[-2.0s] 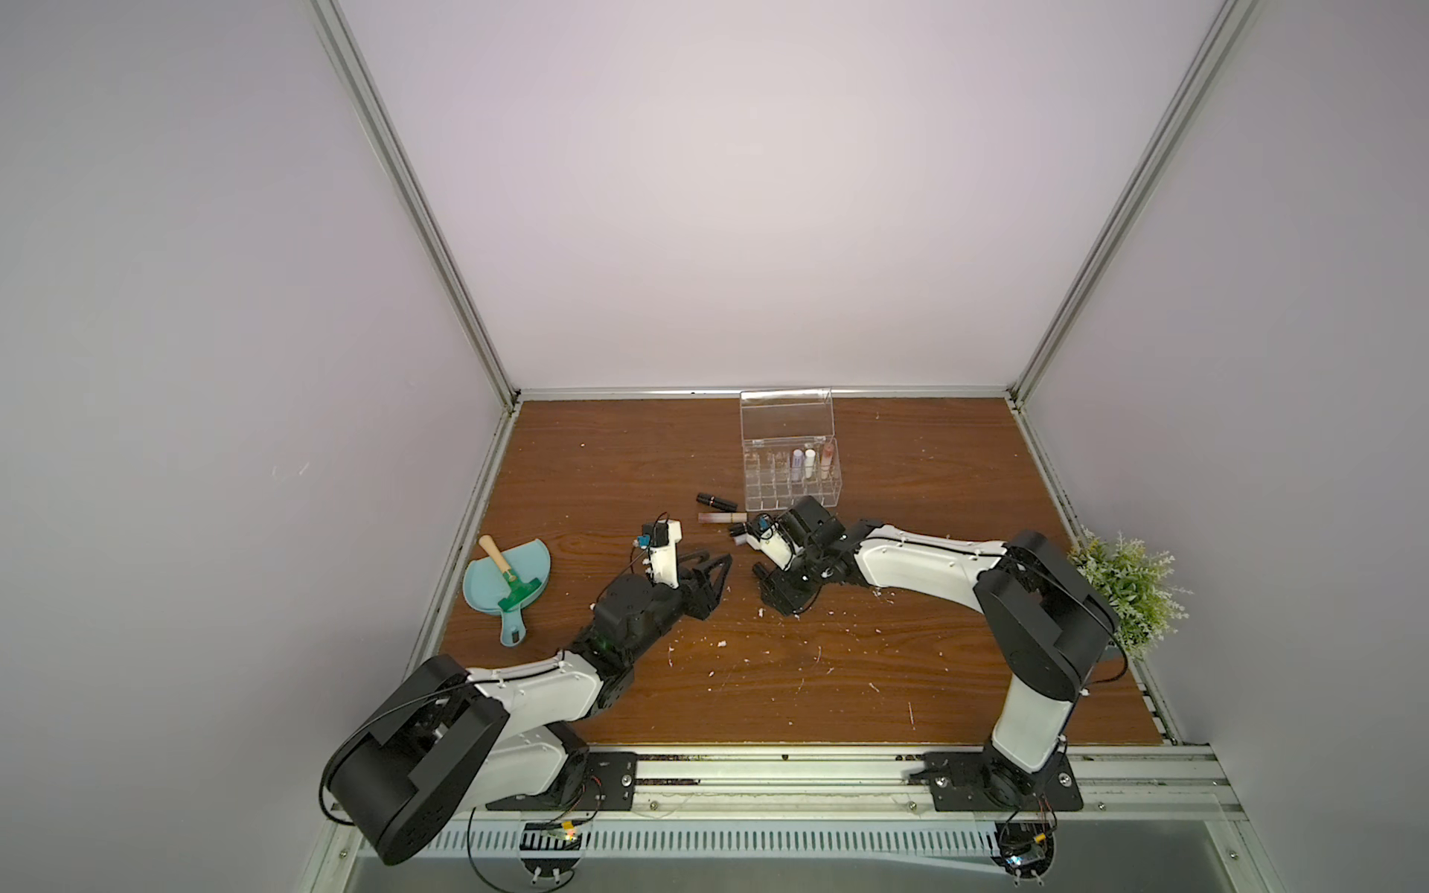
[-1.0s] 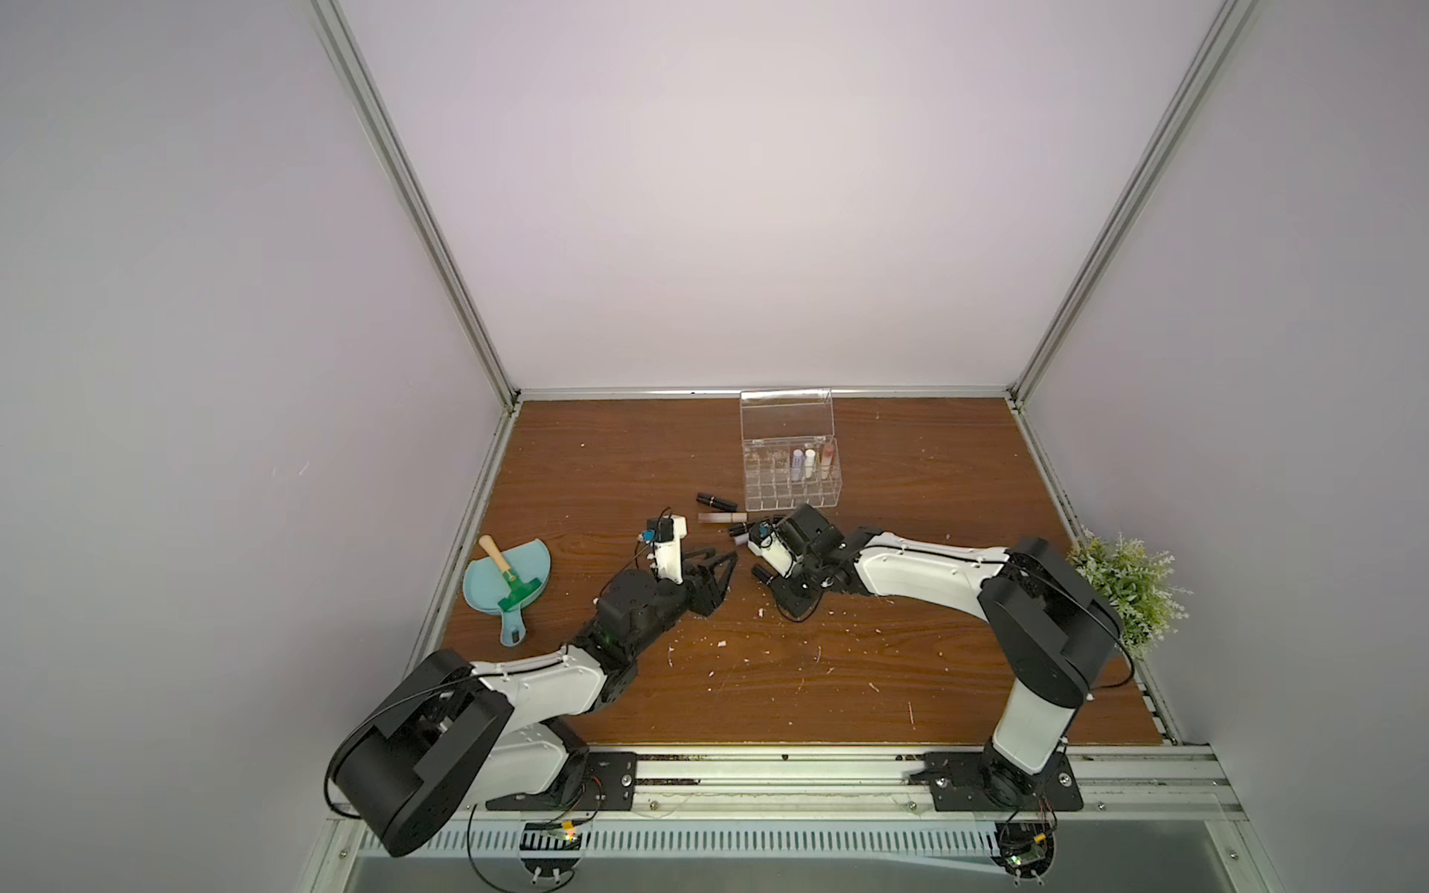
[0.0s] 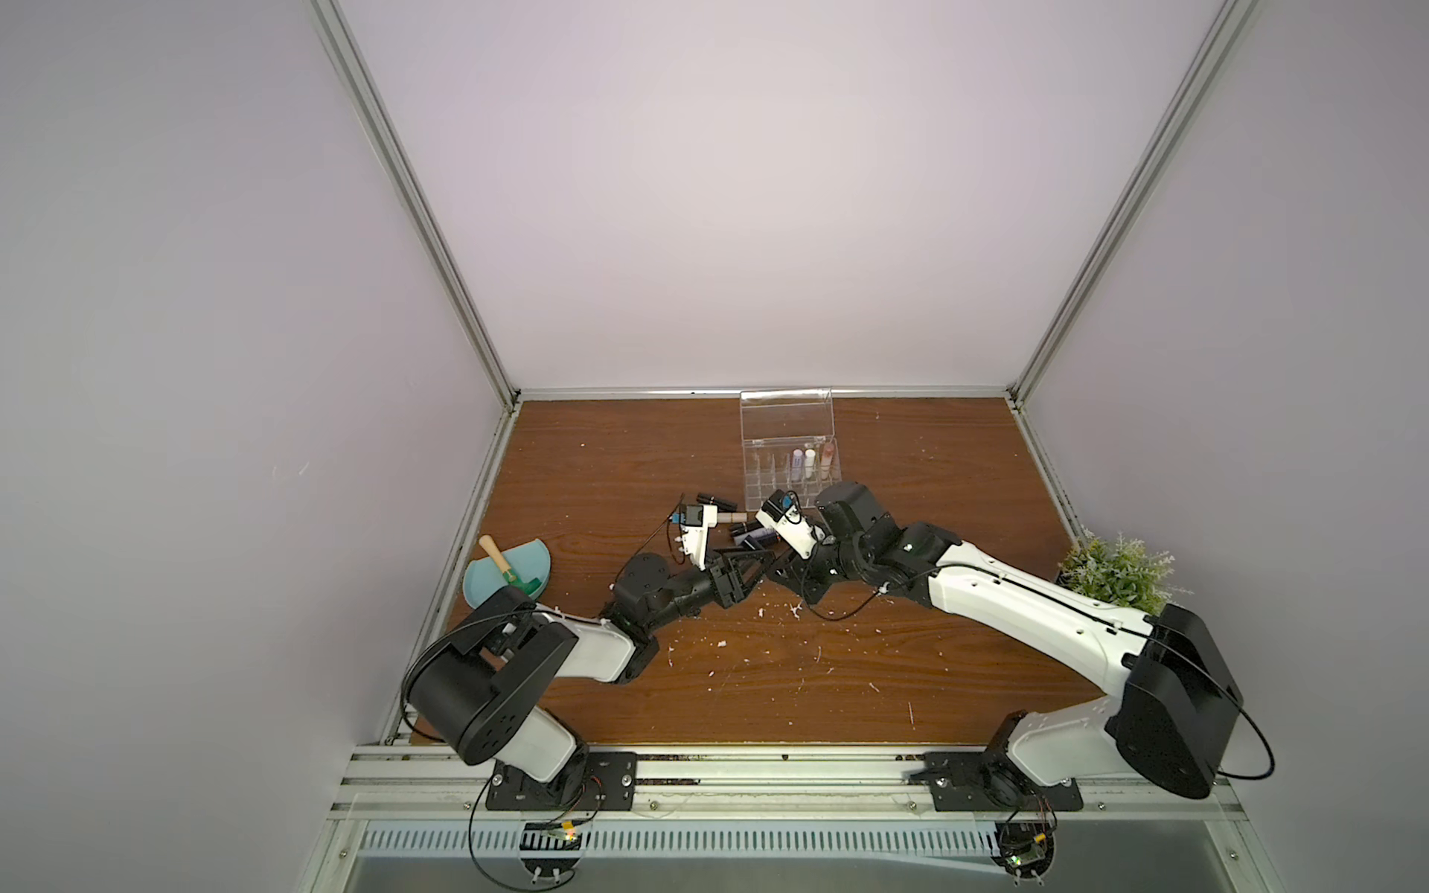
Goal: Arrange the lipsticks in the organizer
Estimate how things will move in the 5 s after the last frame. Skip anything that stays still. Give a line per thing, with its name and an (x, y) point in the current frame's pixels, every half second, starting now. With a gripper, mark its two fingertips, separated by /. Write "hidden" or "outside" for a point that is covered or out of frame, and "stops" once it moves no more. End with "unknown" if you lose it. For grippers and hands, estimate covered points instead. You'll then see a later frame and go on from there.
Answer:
black lipstick: (761, 556) (761, 556) (759, 556) (759, 556) (780, 498) (791, 472) (784, 467) hidden hidden hidden (782, 462)
robot's left gripper: (763, 554)/(773, 558) (755, 546)/(762, 549) (754, 546)/(758, 548) (754, 545)/(757, 547) (767, 483)/(773, 486) (787, 446)/(796, 449) (783, 436)/(792, 440) (783, 435)/(791, 438) (778, 434)/(790, 439) (762, 445)/(786, 453) (702, 486)/(728, 491)
robot's right gripper: (766, 573)/(772, 566) (767, 575)/(774, 567) (765, 577)/(772, 569) (762, 581)/(775, 566) (837, 516)/(888, 499) (847, 513)/(897, 500) (850, 512)/(900, 501) (849, 512)/(898, 501) (844, 515)/(890, 503) (817, 536)/(858, 523) (788, 540)/(824, 528)

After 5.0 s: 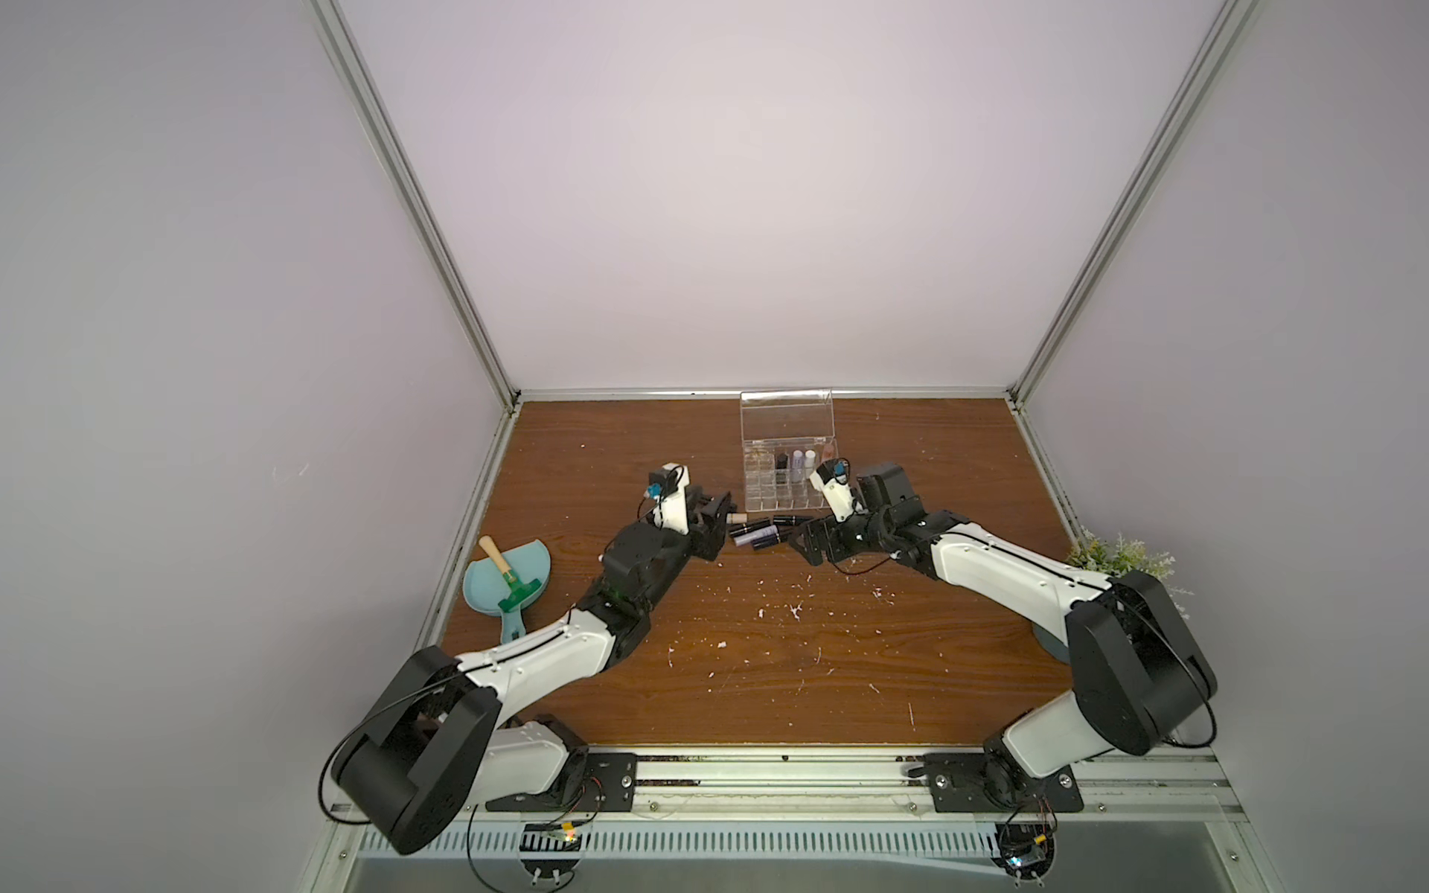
black lipstick with gold band: (773, 540) hidden hidden hidden hidden hidden (797, 594) hidden hidden hidden hidden
robot's left gripper: (702, 486)/(727, 491) (668, 521)/(692, 523) stops
robot's right gripper: (788, 540)/(824, 528) (736, 542)/(767, 523) (741, 549)/(773, 530) (740, 545)/(771, 525) (737, 545)/(767, 526) (757, 566)/(788, 545) (781, 592)/(816, 571) (786, 617)/(821, 600) (795, 646)/(828, 630) (793, 643)/(828, 625) (789, 620)/(829, 605)

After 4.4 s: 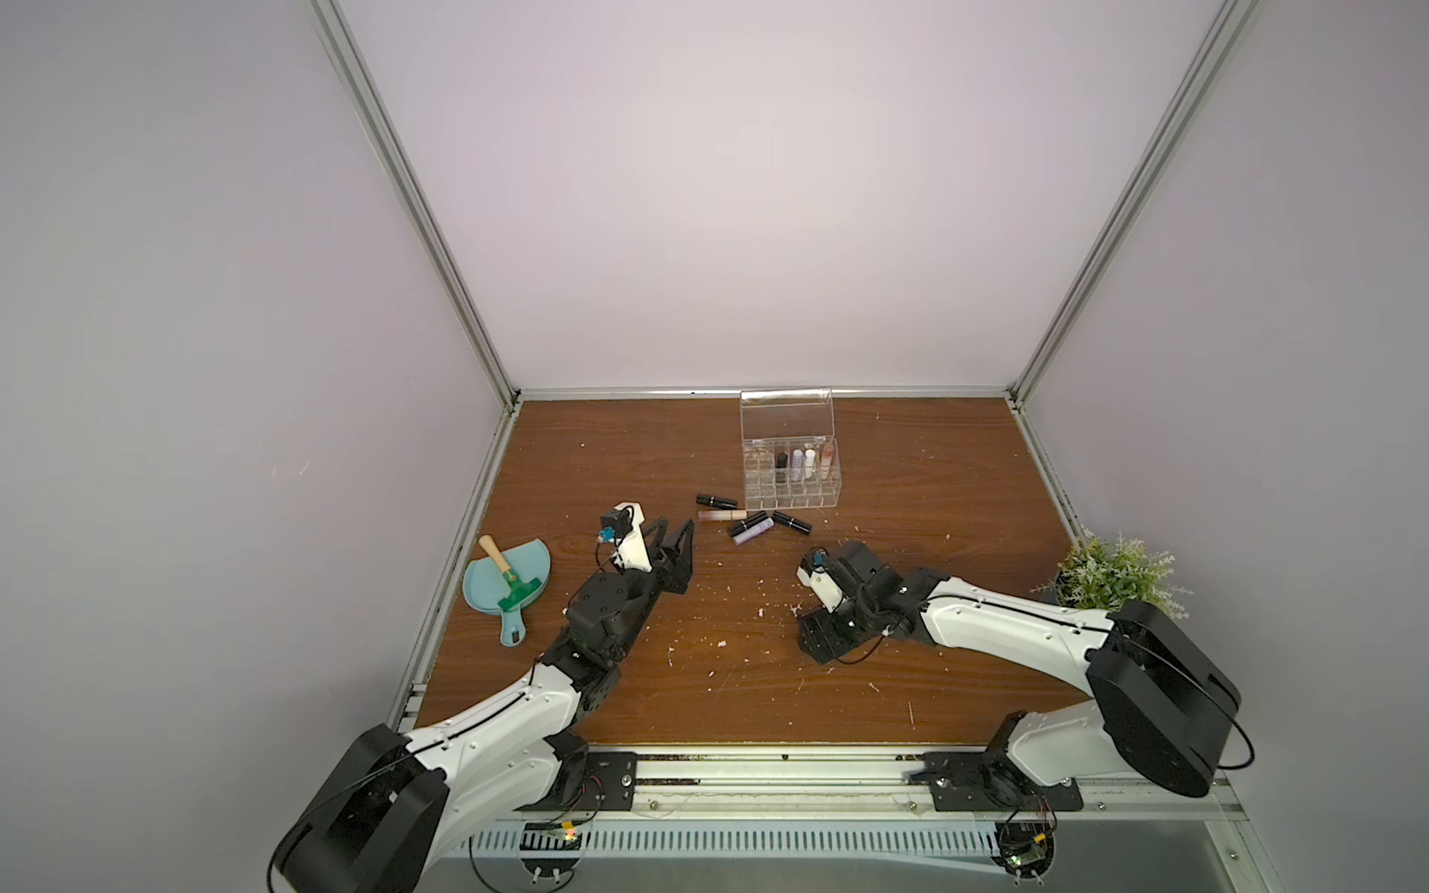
black lipstick with gold band: hidden hidden (806, 616) (811, 615) hidden hidden (779, 558) (774, 562) (771, 565) (772, 565) (775, 552)
robot's left gripper: (667, 520)/(690, 522) (671, 522)/(693, 524) (677, 526)/(699, 528) (679, 529)/(701, 531) (682, 527)/(703, 530) (686, 528)/(707, 532) (730, 525)/(752, 535) (762, 538)/(772, 549) (766, 546)/(774, 554) stops
robot's right gripper: (795, 646)/(829, 629) (790, 626)/(831, 610) (781, 602)/(811, 591) (787, 597)/(806, 589) (793, 618)/(812, 608) (803, 623)/(812, 618) (797, 604)/(806, 599) (770, 583)/(777, 577) stops

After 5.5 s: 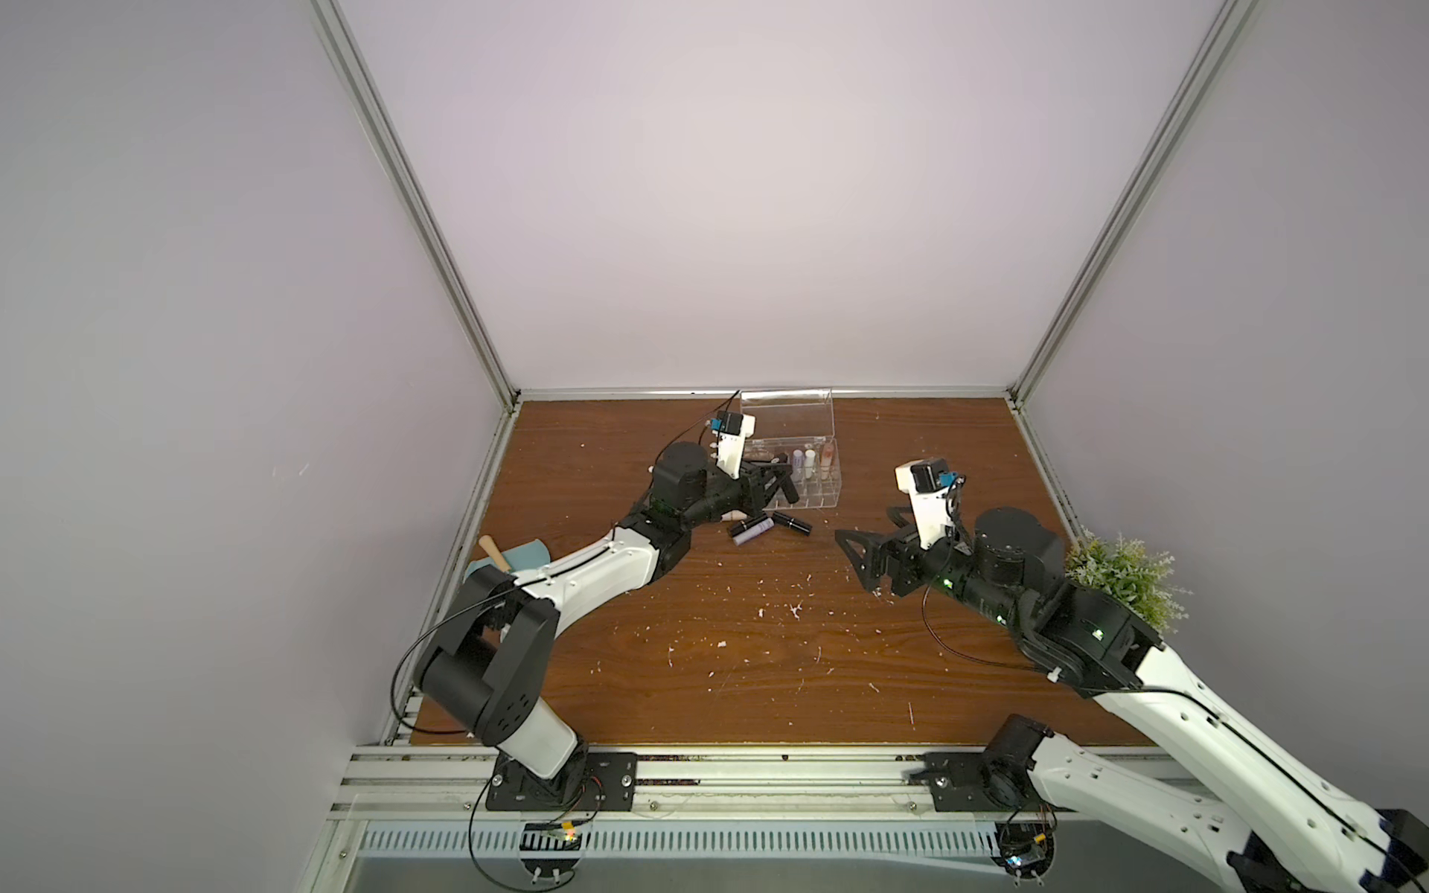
black lipstick with gold band: (788, 484) (777, 469) hidden hidden hidden hidden hidden hidden hidden (766, 460) (766, 460)
robot's left gripper: (782, 467)/(789, 469) (774, 436)/(783, 438) (772, 437)/(781, 440) (772, 438)/(781, 441) (769, 431)/(778, 434) (763, 442)/(772, 444) (757, 442)/(779, 448) (732, 427)/(761, 434) (686, 517)/(711, 521) stops
robot's right gripper: (836, 533)/(884, 512) (850, 542)/(900, 525) (852, 543)/(902, 527) (851, 553)/(900, 537) (853, 555)/(902, 541) (854, 555)/(901, 541) (850, 557)/(896, 543) (826, 564)/(872, 549) (796, 548)/(835, 530) (781, 545)/(814, 524) (779, 534)/(810, 513)

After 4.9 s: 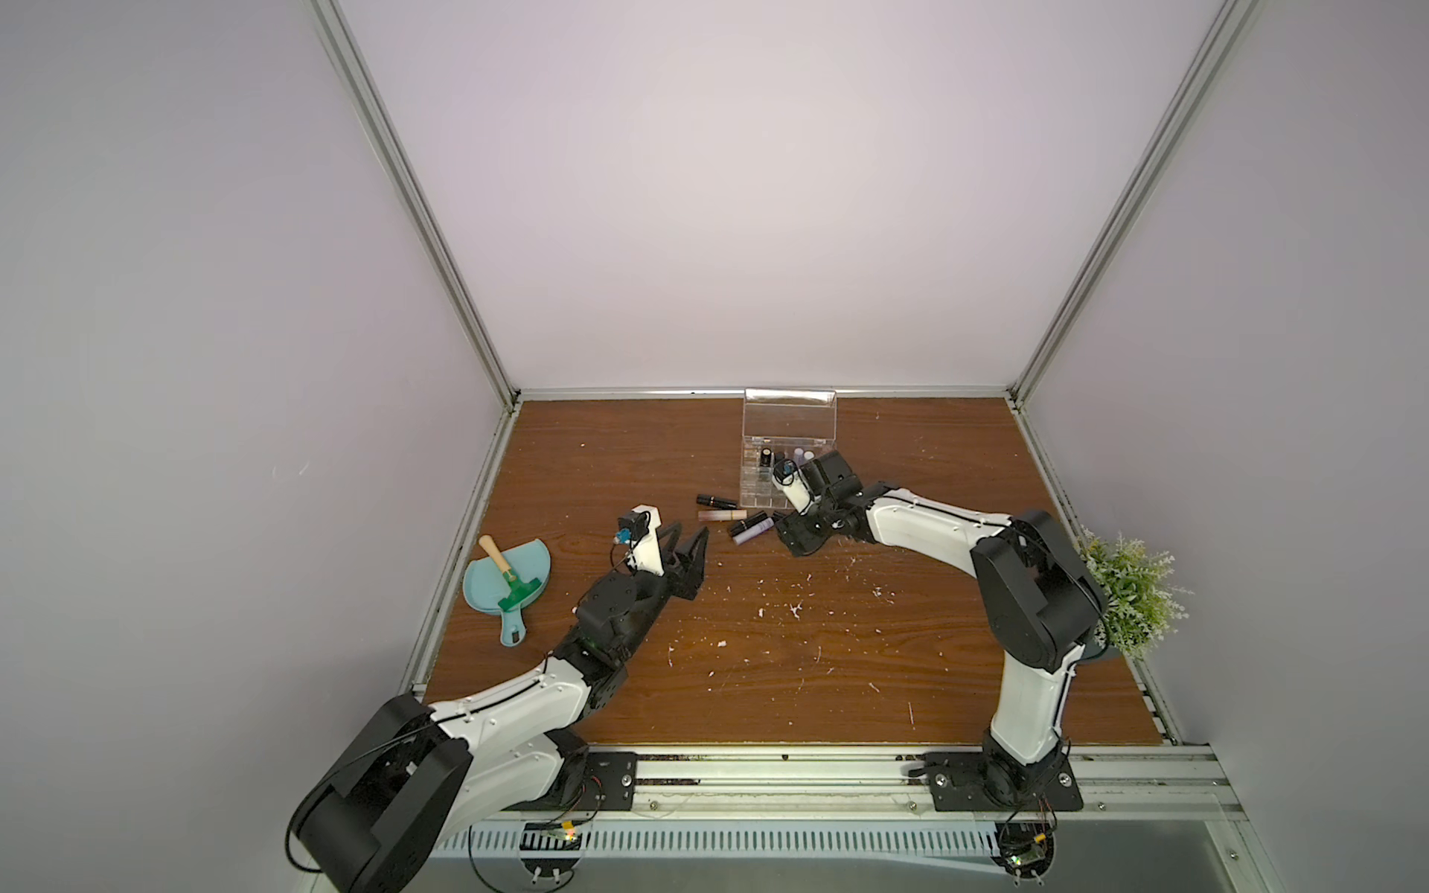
black lipstick with silver band: hidden hidden hidden hidden hidden (774, 525) (764, 550) (766, 549) (764, 549) (755, 501) (746, 480)
robot's left gripper: (684, 525)/(707, 530) (684, 525)/(708, 530) (685, 526)/(708, 531) (692, 528)/(713, 534) (720, 514)/(744, 526) (748, 526)/(763, 538) (756, 528)/(763, 535) (758, 530)/(765, 537) (759, 532)/(762, 535) (750, 469)/(756, 472) (740, 455)/(749, 458)
robot's right gripper: (780, 536)/(812, 514) (780, 538)/(807, 519) (782, 538)/(798, 527) (792, 547)/(799, 542) (795, 536)/(802, 531) (782, 542)/(787, 536) (770, 566)/(774, 559) (772, 563)/(776, 556) (771, 564)/(775, 557) (801, 540)/(827, 520) (826, 527)/(857, 514)

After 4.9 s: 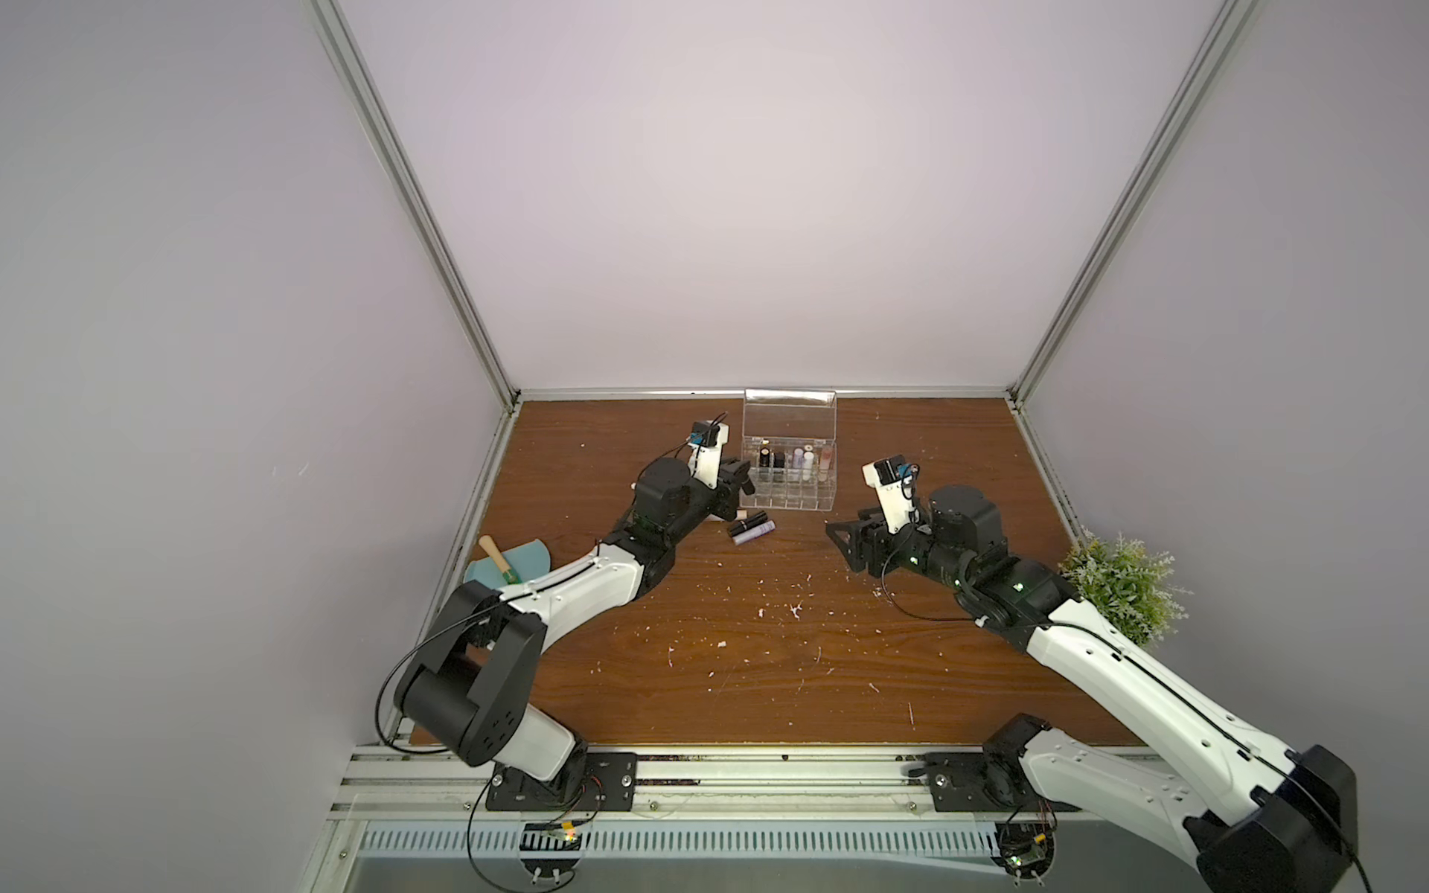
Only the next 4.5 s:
robot's left gripper: (739, 459)/(747, 462) (760, 428)/(768, 432) (754, 431)/(763, 435) (756, 434)/(765, 438) (753, 428)/(762, 431) (750, 431)/(761, 435) (742, 433)/(763, 440) (714, 433)/(738, 438) (698, 496)/(721, 501) (699, 510)/(722, 515)
robot's right gripper: (826, 528)/(857, 515) (818, 534)/(846, 521) (817, 542)/(844, 529) (818, 542)/(844, 529) (816, 543)/(842, 531) (815, 546)/(841, 533) (811, 548)/(837, 537) (795, 530)/(822, 523) (797, 511)/(824, 505) (804, 503)/(831, 496)

